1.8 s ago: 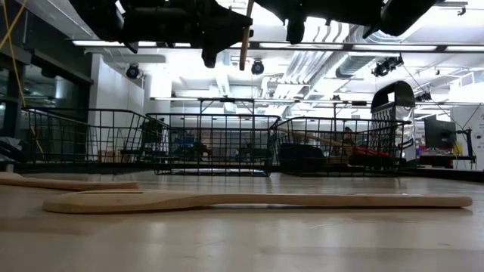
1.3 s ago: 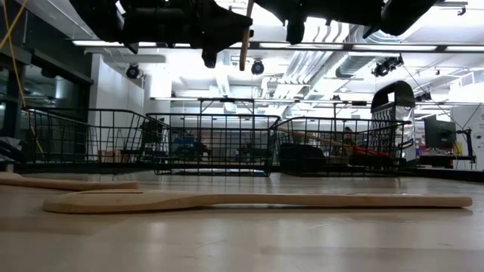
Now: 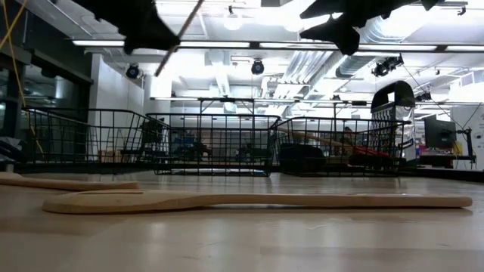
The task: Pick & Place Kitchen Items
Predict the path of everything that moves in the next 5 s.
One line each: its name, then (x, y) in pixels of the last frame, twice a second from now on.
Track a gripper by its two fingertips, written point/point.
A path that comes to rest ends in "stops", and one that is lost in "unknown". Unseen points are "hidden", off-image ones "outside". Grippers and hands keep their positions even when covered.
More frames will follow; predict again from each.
wooden spatula: (184, 30) (158, 42) (137, 52) (136, 55) (123, 52) (107, 59) (108, 98) (107, 116) (97, 118) (99, 135) (101, 152)
robot's left gripper: (178, 49)/(180, 44) (138, 68)/(143, 64) (141, 68)/(146, 62) (146, 70)/(148, 62) (131, 63)/(136, 57) (93, 70)/(100, 70) (91, 104)/(97, 107) (86, 116)/(90, 120) (77, 117)/(81, 122) (78, 119)/(81, 124) (74, 127)/(79, 132)
robot's right gripper: (299, 19)/(300, 36) (300, 20)/(301, 37) (301, 19)/(302, 36) (300, 22)/(302, 38) (303, 26)/(304, 42) (302, 28)/(304, 43) (312, 29)/(315, 44) (338, 25)/(340, 38) (346, 20)/(349, 34) stops

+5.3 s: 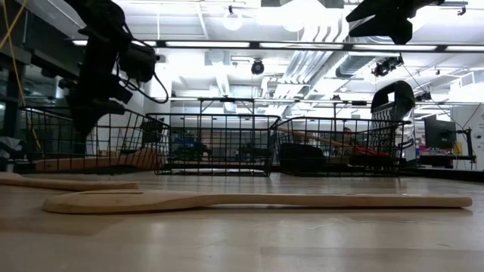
robot's left gripper: (80, 130)/(85, 134) (88, 117)/(94, 121) (94, 104)/(99, 103) (104, 93)/(105, 91) (105, 87)/(101, 84) (101, 81)/(94, 77) (87, 96)/(74, 91) (66, 123)/(44, 120) (64, 147)/(32, 145) (55, 170)/(13, 172) (60, 187)/(17, 191)
robot's right gripper: (346, 21)/(349, 35) (349, 25)/(351, 39) (350, 28)/(352, 42) stops

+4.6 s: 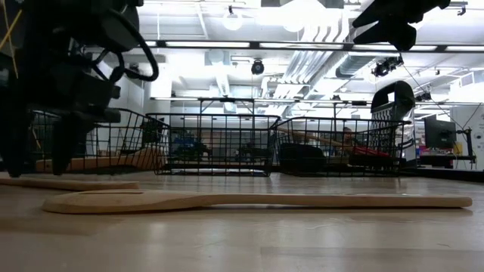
plain wooden spoon: (50, 183) (50, 183) (56, 183) (74, 165) (106, 110) (126, 68) (128, 71) (115, 83) (105, 94) (106, 108) (108, 123)
robot's left gripper: (57, 173)/(15, 175) (58, 189)/(16, 193) (46, 191)/(31, 193) (74, 167)/(61, 167) (122, 110)/(115, 110) (158, 51)/(158, 54) (152, 64)/(154, 68) (136, 79)/(138, 83) (127, 93)/(130, 96) (131, 105)/(134, 108) (120, 116)/(122, 120)

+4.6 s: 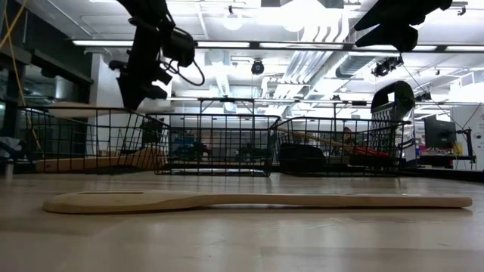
plain wooden spoon: (106, 112) (109, 126) (112, 141) (115, 156) stops
robot's left gripper: (127, 109)/(130, 111) (117, 119)/(120, 122) (120, 123)/(122, 125) (121, 124)/(121, 124) (122, 109)/(122, 109) (137, 89)/(138, 89) (177, 72)/(179, 67) (188, 56)/(189, 49) (182, 51)/(183, 44) (172, 48)/(173, 40) (173, 47)/(173, 40)
robot's right gripper: (355, 31)/(356, 45) (355, 30)/(356, 45) (355, 31)/(356, 45) (356, 33)/(357, 47) (358, 37)/(360, 51) (358, 36)/(360, 51) (360, 34)/(361, 50) (378, 22)/(373, 44) (415, 6)/(402, 34) outside outside

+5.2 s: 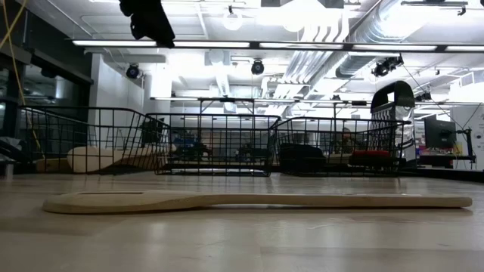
wooden fork: hidden hidden hidden hidden hidden hidden hidden (481, 224) (475, 223) (462, 218) (463, 215)

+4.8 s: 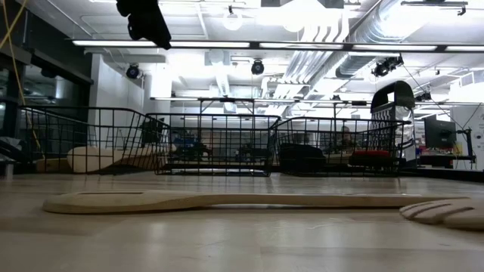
wooden fork: (455, 214) (472, 215) (463, 128) (450, 53) (414, 29) (352, 32) (305, 25) (278, 25) (267, 27) (258, 28) (255, 26)
robot's left gripper: (169, 49)/(169, 41) (169, 49)/(169, 41) (170, 48)/(170, 40) (171, 47)/(172, 39) (191, 44)/(191, 36) (214, 34)/(214, 26) (238, 5)/outside (254, 2)/outside outside (257, 3)/outside (256, 2)/outside
robot's right gripper: outside outside outside outside (418, 40)/(411, 46) (346, 31)/(345, 34) outside (264, 7)/(265, 12) (256, 9)/(257, 14) (249, 14)/(250, 19) (248, 8)/(249, 12)

